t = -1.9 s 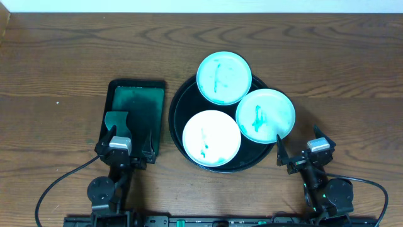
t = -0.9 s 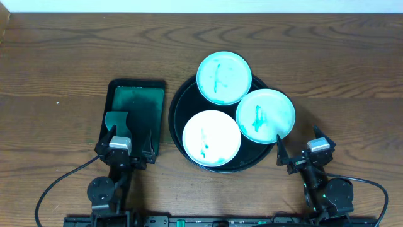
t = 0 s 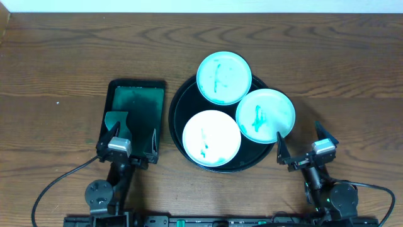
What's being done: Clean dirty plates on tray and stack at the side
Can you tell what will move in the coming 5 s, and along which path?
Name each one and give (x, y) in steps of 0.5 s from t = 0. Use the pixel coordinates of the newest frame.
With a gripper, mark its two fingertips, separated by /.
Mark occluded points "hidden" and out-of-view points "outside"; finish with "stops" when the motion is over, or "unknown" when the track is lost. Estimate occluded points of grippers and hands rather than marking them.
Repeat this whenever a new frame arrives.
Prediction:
white plate: (212, 138) (212, 138) (212, 138) (212, 138) (212, 138) (211, 137) (211, 133) stops
green sponge: (118, 129) (118, 129) (118, 129) (118, 129) (118, 129) (118, 129) (119, 130) (122, 129) (126, 128) (130, 127) (129, 129)
robot's left gripper: (118, 123)/(151, 128) (115, 111)/(147, 111) (115, 112)/(148, 109) (116, 112)/(149, 109) (117, 112)/(149, 109) (114, 116)/(145, 111) (108, 127)/(126, 119) (120, 127)/(121, 127) (120, 122)/(128, 119) (124, 128)/(134, 125) (127, 127)/(128, 127)
robot's right gripper: (278, 132)/(313, 122) (269, 101)/(303, 87) (245, 94)/(265, 88) (230, 143)/(242, 139) (236, 138)/(244, 137) (237, 129)/(237, 129) (238, 124)/(238, 124) stops

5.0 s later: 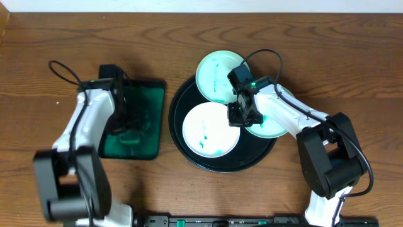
white plate: (211, 130) (211, 127) (212, 124) (212, 123) (213, 122) (214, 121) (215, 121) (213, 118) (210, 113) (184, 100) (146, 84)
mint plate with thin streak: (223, 78) (227, 75) (231, 73) (233, 73) stops
green sponge: (129, 129) (165, 124) (201, 119) (208, 121) (214, 124) (215, 125) (193, 119) (170, 120) (147, 123) (133, 125) (133, 125)
robot's left gripper: (127, 127)/(128, 127) (151, 111)/(152, 111) (201, 114)/(202, 114) (196, 123)/(197, 123) (195, 121)/(196, 120) (224, 125)/(225, 125) (199, 123)/(200, 123) (130, 108)/(131, 107) (120, 125)/(133, 119) (103, 121)/(127, 108) (97, 127)/(123, 113)
robot's right gripper: (238, 123)/(238, 123) (239, 120)/(239, 120) (239, 120)/(239, 120) (240, 119)/(240, 119) (240, 119)/(240, 119) (242, 118)/(242, 118) (243, 118)/(243, 118) (238, 115)/(241, 114) (239, 112)/(239, 112) (218, 79)/(218, 79) (163, 72)/(163, 72)

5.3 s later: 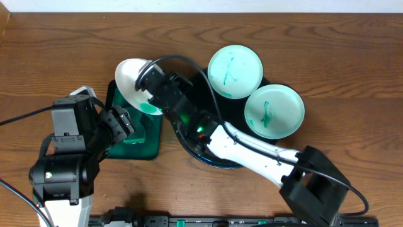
white plate: (142, 86) (140, 72) (141, 69) (156, 83) (196, 100) (217, 101) (280, 88) (322, 89) (321, 94) stops
mint plate with thick smear: (275, 112) (275, 112) (275, 112) (275, 112) (275, 112) (275, 112) (275, 112) (275, 112) (275, 112) (266, 107) (242, 114)
mint plate with thin streak: (235, 72) (235, 72) (235, 72) (235, 72) (235, 72) (235, 72) (235, 72) (235, 72) (235, 72) (230, 71) (227, 71)
robot's left gripper: (97, 127)/(124, 113) (98, 127)/(124, 113) (98, 127)/(124, 113) (98, 127)/(125, 113) (110, 128)/(128, 119) (119, 130)/(135, 123) stops
robot's right gripper: (160, 69)/(160, 69) (158, 63)/(158, 63) (157, 59)/(157, 59) (175, 67)/(175, 67) (227, 87)/(227, 87) (235, 99)/(235, 99) (324, 79)/(324, 79) (344, 111)/(346, 112) (305, 90)/(323, 97) (297, 110)/(297, 110) (247, 111)/(247, 111)

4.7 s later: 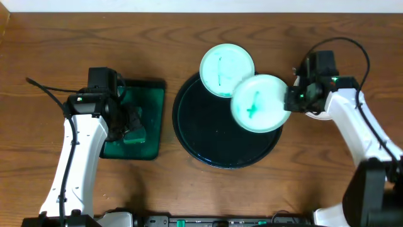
mint plate with thick smear: (261, 103) (230, 121) (219, 126) stops
green sponge: (133, 125) (133, 125) (133, 125) (133, 127) (128, 119) (120, 114) (120, 113) (135, 112) (187, 111) (202, 122) (221, 122)
robot's left gripper: (120, 131)/(136, 123) (118, 131)/(136, 123) (121, 128)/(135, 122) (130, 127)/(134, 126) (126, 129)/(128, 128) (113, 109)/(115, 108) (113, 109)/(115, 108) (121, 117)/(122, 116) (189, 103)/(190, 103) (200, 123)/(202, 123) (223, 118)/(225, 117)
robot's right gripper: (289, 103)/(289, 103) (242, 122)/(242, 122) (245, 118)/(245, 118) stops

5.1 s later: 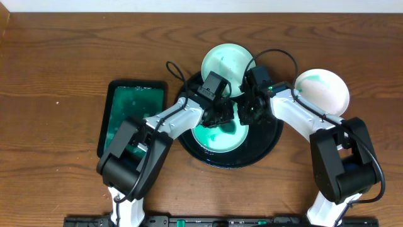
mint plate with thick smear: (219, 125) (219, 125) (219, 125) (219, 124) (220, 125) (221, 125) (215, 118) (185, 82) (144, 88) (135, 80) (134, 76)
green sponge: (225, 121) (222, 130) (209, 126) (220, 123) (179, 119) (138, 114) (132, 123) stops
robot's left gripper: (229, 119)/(231, 118) (222, 130)/(224, 129) (199, 126)/(200, 125) (235, 126)/(237, 125) (208, 124)/(210, 124) (128, 109)/(129, 108) (123, 126)/(132, 122) (112, 116)/(128, 105) (100, 126)/(123, 112) stops
robot's right gripper: (246, 118)/(246, 118) (246, 118)/(246, 118) (246, 119)/(246, 119) (247, 119)/(247, 119) (247, 119)/(247, 119) (246, 116)/(246, 116) (247, 117)/(247, 117) (217, 67)/(217, 67) (166, 71)/(166, 71) (155, 68)/(155, 68) (152, 67)/(152, 67)

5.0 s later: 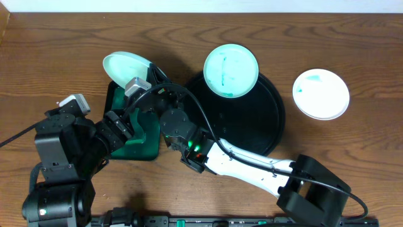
mint plate with thick smear: (134, 76) (140, 82) (171, 75) (232, 61) (296, 84) (321, 93) stops
mint plate with thin streak: (230, 71) (230, 71) (230, 71) (230, 71) (230, 71) (230, 71) (232, 71) (231, 83) (230, 115) (229, 118) (229, 118)
robot's left gripper: (99, 127)/(124, 112) (99, 127)/(124, 112) (99, 127)/(124, 112) (99, 127)/(124, 112) (99, 127)/(124, 112) (99, 127)/(124, 112) (99, 127)/(124, 112) (99, 127)/(124, 112) (99, 127)/(124, 112) (99, 126)/(124, 111) (110, 127)/(128, 118)
robot's right gripper: (152, 67)/(152, 67) (152, 66)/(152, 66) (189, 63)/(189, 63) (315, 63)/(315, 63) (351, 102)/(356, 109) (283, 62)/(301, 63) (249, 69)/(272, 64) (258, 79)/(258, 79) (258, 111)/(258, 111) (253, 113)/(254, 113) (253, 112)/(253, 112)

